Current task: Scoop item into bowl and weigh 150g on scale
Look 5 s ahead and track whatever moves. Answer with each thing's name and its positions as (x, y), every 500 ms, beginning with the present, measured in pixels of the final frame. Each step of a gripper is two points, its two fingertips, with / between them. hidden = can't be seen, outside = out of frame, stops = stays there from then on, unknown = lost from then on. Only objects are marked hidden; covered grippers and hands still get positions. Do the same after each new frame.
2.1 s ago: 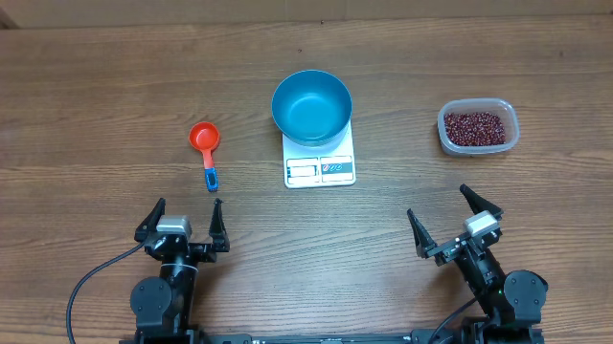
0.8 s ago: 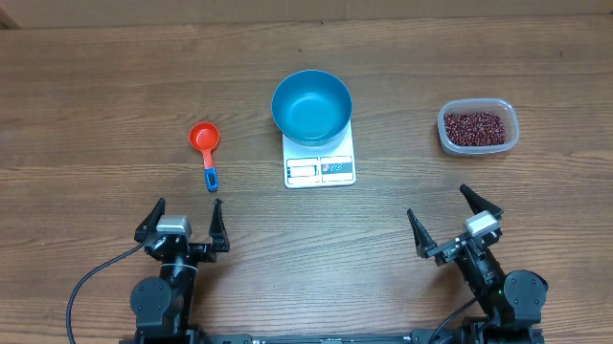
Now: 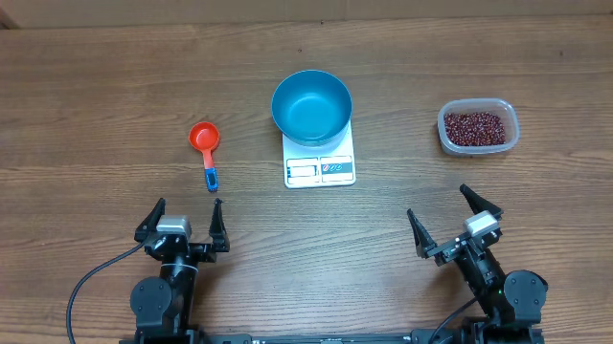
robot's left gripper: (166, 200)/(217, 201) (162, 201)/(214, 201) (160, 202)/(212, 200) (178, 208)/(227, 213) (182, 180)/(227, 191) (188, 182)/(231, 191) (188, 172)/(230, 182) (173, 130)/(218, 138) (179, 135)/(220, 140) (164, 136)/(206, 139) (163, 134)/(206, 137)

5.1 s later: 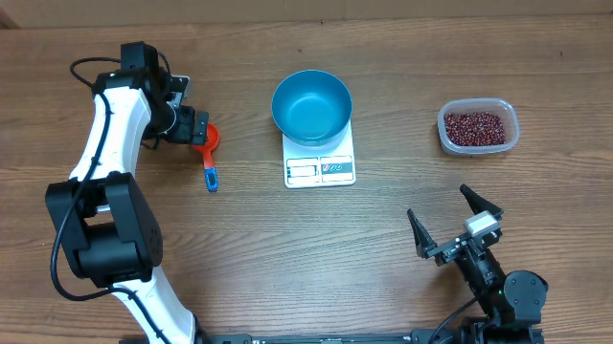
red scoop with blue handle: (206, 151) (206, 151) (206, 151) (206, 151) (206, 151) (206, 151) (206, 150) (206, 148) (209, 162) (211, 155) (212, 174)
robot's left gripper: (163, 134)/(206, 136) (163, 132)/(206, 135) (167, 140)/(208, 143) (167, 143)/(209, 146) (165, 139)/(207, 142) (167, 137)/(208, 137) (168, 143)/(209, 142) (178, 142)/(199, 141) (191, 154)/(191, 154) (187, 161)/(188, 161) (183, 196)/(183, 196)

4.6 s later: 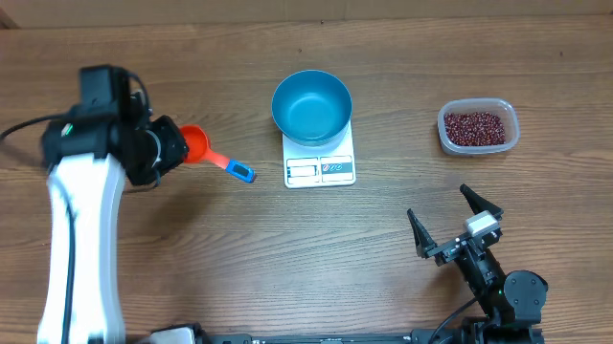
red scoop with blue handle: (211, 152) (212, 180) (214, 207) (222, 200) (229, 194) (232, 195) (251, 187) (274, 177) (290, 171) (296, 169) (298, 168)
robot's left gripper: (183, 155)/(183, 155) (186, 217)/(186, 217) (188, 233)/(188, 232) (202, 233)/(203, 233) (206, 219)/(206, 219) (206, 221)/(206, 221) (214, 209)/(214, 209) (248, 200)/(248, 199) (268, 192)/(268, 191) stops
robot's right gripper: (413, 209)/(462, 186) (413, 209)/(462, 186) (413, 209)/(462, 186) (414, 208)/(463, 185) (407, 216)/(449, 189) (420, 169)/(456, 148) (394, 143)/(390, 155) (322, 165)/(331, 170) (318, 165)/(329, 167) (312, 169)/(320, 162) (310, 171)/(317, 162)

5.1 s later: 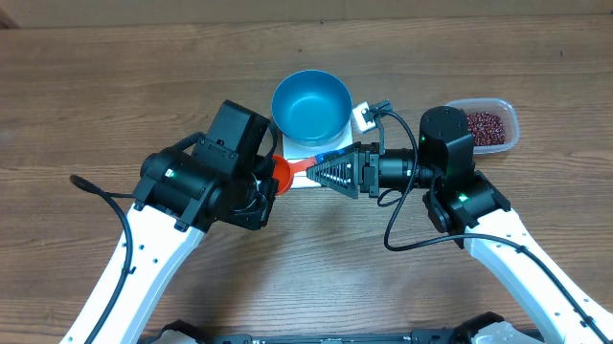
red scoop with blue handle: (298, 168) (301, 168) (300, 168) (300, 165) (304, 162) (307, 161) (308, 161) (349, 165) (393, 160) (428, 168) (435, 167)
robot's left gripper: (272, 194)/(272, 193) (277, 193)/(277, 192) (273, 190)/(273, 190) (271, 185)/(271, 184) (274, 183)/(274, 182) (276, 176)/(276, 176) (262, 204)/(284, 153) (260, 204)/(289, 156) (256, 192)/(296, 154) (252, 195)/(295, 160) (270, 181)/(309, 166)
robot's right gripper: (310, 170)/(317, 162) (314, 164)/(316, 163) (312, 166)/(318, 161) (313, 166)/(318, 161) (314, 161)/(319, 158) (316, 160)/(317, 160) (317, 161)/(317, 161) (351, 166)/(351, 166) (400, 164)/(400, 164) (431, 174)/(431, 174) (439, 172)/(439, 172)

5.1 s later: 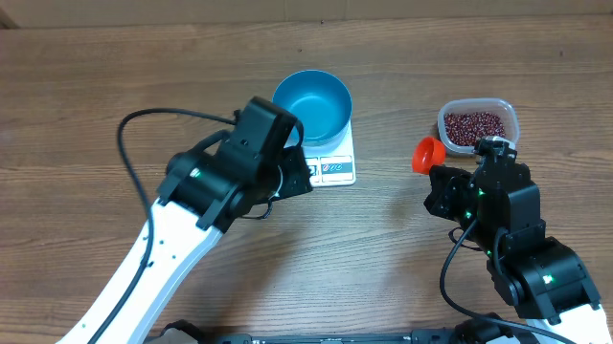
robot's left gripper: (283, 179)/(307, 172) (303, 177)/(303, 177) (311, 173)/(311, 174) (326, 166)/(326, 166) (319, 162)/(319, 162) (322, 166)/(323, 166) (327, 174)/(327, 174) (327, 173)/(327, 173) (326, 174)/(327, 174) (330, 165)/(330, 165) (317, 132)/(318, 132)

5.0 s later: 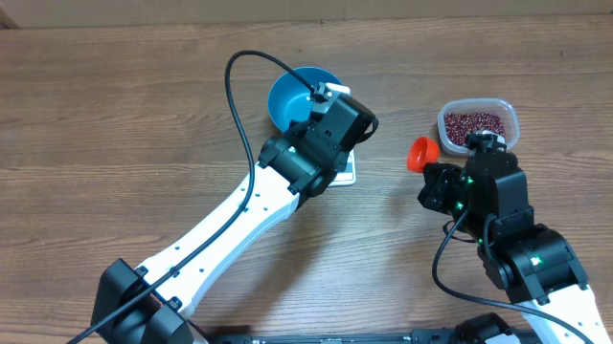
robot's left gripper: (317, 132)/(318, 132) (326, 129)/(326, 129) (323, 128)/(323, 128) (325, 128)/(325, 128) (333, 132)/(333, 132) (336, 132)/(337, 132) (330, 127)/(330, 127) (322, 141)/(322, 141) (329, 183)/(330, 183) (323, 193)/(323, 193) (323, 194)/(323, 194)

